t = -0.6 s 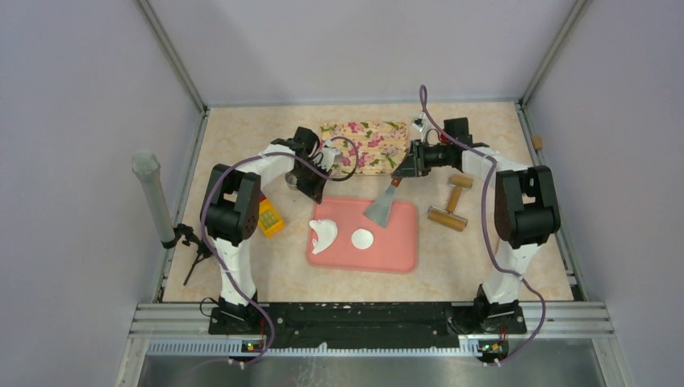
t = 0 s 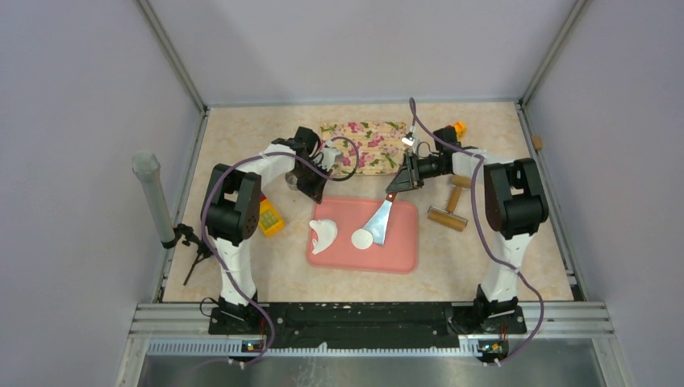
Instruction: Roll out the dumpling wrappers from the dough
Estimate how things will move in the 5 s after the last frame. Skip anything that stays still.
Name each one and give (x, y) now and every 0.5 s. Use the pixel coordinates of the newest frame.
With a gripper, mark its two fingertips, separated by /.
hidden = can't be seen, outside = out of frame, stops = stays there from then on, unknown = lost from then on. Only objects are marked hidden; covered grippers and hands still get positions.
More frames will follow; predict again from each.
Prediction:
metal scraper with wooden handle: (384, 213) (381, 211) (380, 211) (381, 213) (375, 217) (378, 206) (384, 152) (362, 137) (348, 139) stops
round white dough wrapper: (362, 238) (362, 238) (362, 238) (362, 238) (360, 238) (361, 226) (365, 169) (345, 152) (333, 154) stops
robot's left gripper: (320, 202)/(320, 202) (320, 202)/(320, 202) (320, 202)/(320, 202) (320, 202)/(320, 202) (320, 202)/(320, 202) (320, 202)/(320, 202) (320, 202)/(320, 202) (314, 193)/(329, 203) (301, 185)/(319, 196) stops
robot's right gripper: (386, 192)/(387, 192) (384, 188)/(385, 188) (384, 188)/(385, 188) (385, 190)/(386, 190) (376, 194)/(377, 194) (381, 182)/(382, 182) (396, 128)/(398, 128) (367, 120)/(369, 120) (349, 119)/(351, 119) stops

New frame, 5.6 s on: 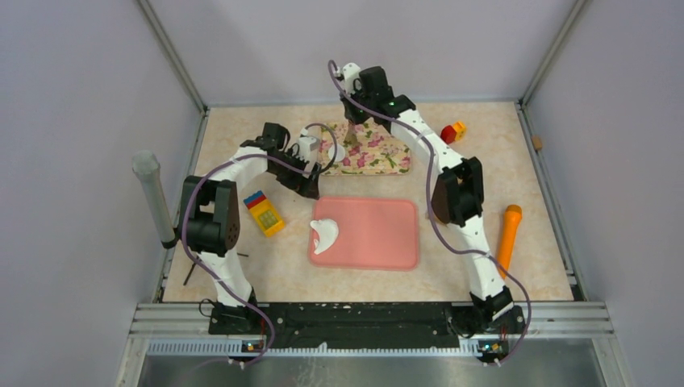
metal scraper with wooden handle: (351, 133) (368, 130) (425, 140) (450, 172) (451, 169) (447, 172) (439, 176) (436, 178) (437, 182) stops
robot's left gripper: (300, 187)/(318, 197) (299, 187)/(317, 196) (294, 176)/(312, 189) (277, 185)/(297, 196) (265, 192)/(284, 199) (265, 191)/(284, 198) (266, 191)/(284, 198) (266, 191)/(284, 198) (266, 190)/(283, 197) (261, 189)/(280, 195) (245, 187)/(263, 195)
robot's right gripper: (347, 116)/(350, 114) (360, 114)/(363, 112) (428, 122)/(430, 120) (465, 157)/(467, 157) (466, 152)/(468, 154) (462, 158)/(465, 161) (452, 162)/(462, 169) (461, 165)/(478, 173) (468, 181)/(488, 188) (468, 154)/(495, 154) (449, 203)/(470, 171)

